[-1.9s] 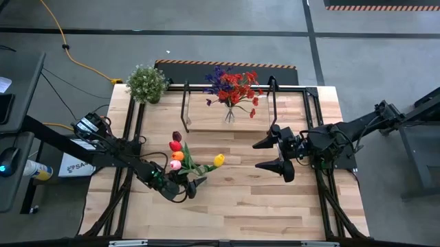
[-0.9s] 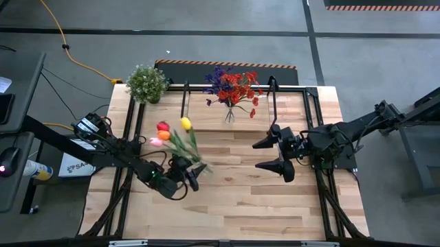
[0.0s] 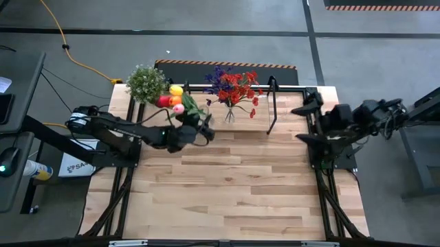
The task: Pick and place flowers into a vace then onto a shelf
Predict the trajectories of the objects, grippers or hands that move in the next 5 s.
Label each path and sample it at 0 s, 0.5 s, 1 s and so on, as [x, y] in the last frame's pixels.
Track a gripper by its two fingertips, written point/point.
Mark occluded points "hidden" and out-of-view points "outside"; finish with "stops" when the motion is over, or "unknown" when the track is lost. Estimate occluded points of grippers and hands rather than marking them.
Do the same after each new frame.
multicolored tulip bouquet: [181, 105] [182, 99] [183, 94] [185, 91] [189, 91] [192, 90] [197, 93] stops
clear glass vase: [205, 121] [205, 117] [205, 112] [206, 110] [209, 111] [211, 112] [215, 115] stops
robot's left gripper: [204, 109]/[211, 114] [200, 97]/[208, 100] [202, 98]/[209, 101] [204, 99]/[211, 103] [209, 103]/[216, 106] [207, 102]/[215, 105] [214, 103]/[221, 107] [214, 105]/[222, 109] [213, 106]/[223, 112] stops
robot's right gripper: [296, 135]/[290, 113] [301, 130]/[298, 106] [300, 130]/[297, 107] [300, 131]/[297, 107] [299, 131]/[296, 107] [299, 131]/[296, 108] [298, 132]/[295, 109] stops

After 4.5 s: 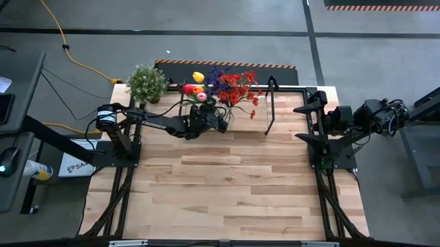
robot's left gripper: [213, 107]/[223, 112] [211, 108]/[223, 114] [210, 111]/[222, 117] [212, 118]/[224, 125] [210, 115]/[222, 121] [212, 121]/[224, 132] [200, 137]/[210, 152] [183, 140]/[193, 155] [172, 142]/[181, 157] [170, 143]/[179, 155] [166, 137]/[174, 147]
robot's right gripper: [296, 134]/[293, 111] [296, 134]/[293, 111] [297, 134]/[293, 111] [297, 134]/[293, 111] [297, 132]/[294, 110] [297, 130]/[295, 107] [312, 122]/[308, 101] [316, 124]/[310, 106] [317, 121]/[313, 103] [315, 121]/[312, 103] [327, 114]/[324, 97]

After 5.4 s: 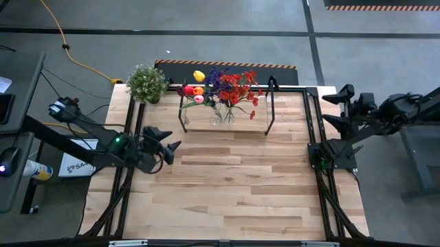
robot's left gripper: [173, 131]/[182, 140] [173, 125]/[182, 133] [168, 123]/[177, 130] [164, 120]/[171, 127] [160, 118]/[167, 125] [158, 118]/[165, 125] [162, 123]/[169, 129] stops
robot's right gripper: [320, 116]/[319, 99] [328, 111]/[327, 94] [334, 111]/[333, 94] [325, 116]/[324, 100] [311, 125]/[311, 109] [303, 141]/[300, 124] [299, 141]/[296, 125] [293, 148]/[289, 131] [287, 154]/[282, 139] [282, 146]/[280, 131] [281, 142]/[279, 128]

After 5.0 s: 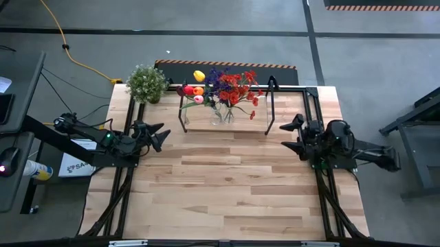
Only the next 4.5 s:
robot's left gripper: [164, 124]/[171, 130] [166, 124]/[173, 132] [171, 131]/[176, 141] [175, 136]/[177, 148] stops
robot's right gripper: [281, 142]/[279, 128] [283, 140]/[279, 125] [285, 145]/[279, 131] [287, 150]/[280, 135] stops

